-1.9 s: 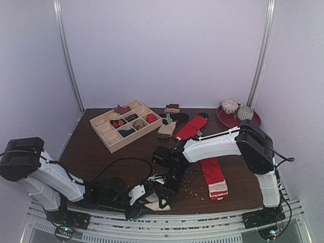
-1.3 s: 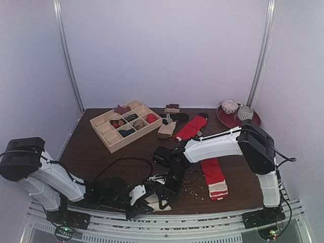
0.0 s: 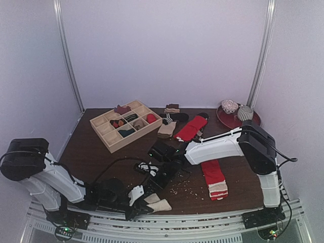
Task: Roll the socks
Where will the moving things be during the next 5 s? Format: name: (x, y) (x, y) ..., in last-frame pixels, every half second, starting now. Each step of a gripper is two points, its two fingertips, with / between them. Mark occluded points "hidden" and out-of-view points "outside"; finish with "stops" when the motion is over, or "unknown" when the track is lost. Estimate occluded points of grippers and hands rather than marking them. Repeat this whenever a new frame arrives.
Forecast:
cream sock: (157, 204) (155, 201) (154, 199) (153, 198) (153, 200) (153, 201) (153, 201) (153, 202) (152, 203) stops
left gripper: (154, 210)/(149, 204) (152, 209)/(149, 204) (150, 208)/(149, 204) (149, 208)/(150, 205) (150, 210)/(151, 207) (151, 211)/(151, 208) (151, 211)/(151, 209) (151, 212)/(151, 210) (151, 213)/(151, 211) (144, 204)/(145, 201) (143, 202)/(142, 193)
right gripper: (150, 190)/(153, 192) (151, 189)/(154, 191) (152, 188)/(155, 190) (153, 187)/(155, 189) (151, 189)/(153, 192) (154, 196)/(157, 199) (158, 202)/(160, 207) (161, 208)/(162, 213) (157, 209)/(159, 212) (155, 208)/(157, 210) (154, 206)/(156, 208)

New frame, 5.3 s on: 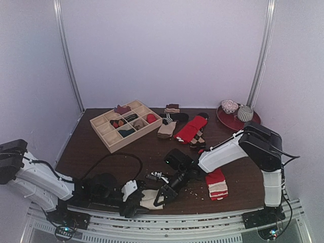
cream sock: (151, 200) (153, 200) (154, 200) (157, 198) (161, 197) (161, 196) (161, 196) (158, 196) (155, 196) (155, 195) (158, 195)
left gripper: (150, 211)/(145, 195) (151, 209)/(147, 198) (152, 208)/(149, 200) (156, 205)/(155, 201) (160, 204)/(161, 201) (161, 204)/(162, 201) (161, 204)/(162, 201) (154, 199)/(157, 196) (149, 198)/(149, 190) (153, 204)/(148, 193) (156, 202)/(154, 197)
right gripper: (154, 204)/(156, 206) (155, 204)/(157, 206) (157, 203)/(159, 205) (164, 196)/(165, 199) (170, 195)/(170, 199) (169, 197)/(168, 203) (167, 198)/(167, 202) (162, 199)/(163, 201) (157, 197)/(159, 199) (158, 196)/(160, 198) (162, 196)/(164, 198)

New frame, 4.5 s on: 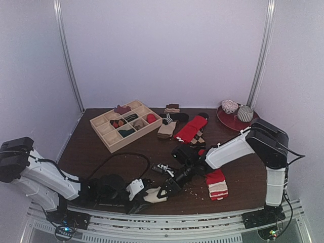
cream sock: (155, 195) (158, 195) (159, 196) (157, 196) (157, 195) (155, 194) (152, 192) (152, 192) (159, 192) (163, 192) (163, 192)
left gripper: (153, 204)/(148, 193) (155, 202)/(154, 197) (156, 201)/(156, 199) (154, 200)/(154, 198) (152, 200)/(153, 198) (147, 200)/(148, 197) (141, 199)/(144, 195) (146, 197)/(148, 195) (154, 196)/(156, 193) (158, 195)/(159, 192) (158, 194)/(159, 192)
right gripper: (157, 196)/(159, 198) (162, 196)/(164, 198) (165, 197)/(166, 201) (166, 198)/(166, 205) (163, 197)/(163, 203) (158, 195)/(159, 199) (153, 193)/(155, 196) (152, 193)/(154, 196) (160, 194)/(162, 196) (170, 195)/(170, 200) (165, 194)/(166, 198)

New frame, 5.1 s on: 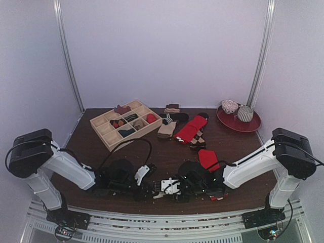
left gripper: (158, 194)/(159, 192) (152, 195)/(152, 192) (153, 194)/(154, 191) (154, 192)/(155, 189) (157, 189)/(158, 186) (159, 190)/(160, 187) (159, 190)/(160, 188) (156, 190)/(163, 185) (151, 186)/(164, 178) (151, 187)/(160, 180) (155, 188)/(159, 184)
right gripper: (164, 194)/(166, 197) (161, 192)/(163, 194) (160, 191)/(162, 193) (159, 190)/(161, 192) (161, 189)/(163, 191) (165, 190)/(168, 194) (165, 188)/(167, 190) (164, 186)/(166, 188) stops

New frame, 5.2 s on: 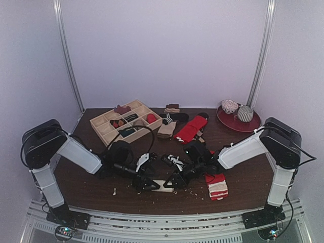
cream sock: (163, 186) (163, 186) (163, 186) (162, 186) (161, 183) (158, 172) (136, 130) (112, 111) (101, 117) (100, 107) (101, 117)
left gripper: (158, 189)/(160, 186) (158, 191)/(159, 188) (159, 190)/(160, 188) (160, 189)/(161, 186) (159, 185)/(160, 182) (156, 175)/(157, 172) (134, 133)/(136, 130) (110, 114)/(112, 112) (99, 120)/(100, 117) (99, 109)/(100, 107) (100, 119)/(101, 116)
right gripper: (164, 185)/(166, 187) (164, 185)/(166, 187) (164, 185)/(166, 187) (164, 185)/(166, 187) (166, 179)/(168, 181) (175, 156)/(177, 158) (183, 154)/(185, 156) (186, 162)/(188, 164) (185, 164)/(186, 166) stops

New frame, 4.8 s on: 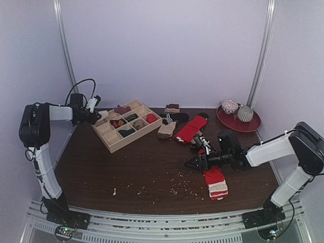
left gripper: (100, 118)/(101, 115) (99, 121)/(100, 118) (98, 122)/(99, 120) (96, 123)/(99, 121) (95, 125)/(100, 122) (97, 126)/(101, 122) (96, 125)/(102, 122) (92, 114)/(97, 110) (90, 115)/(96, 111) (93, 122)/(97, 120) (94, 124)/(98, 122)

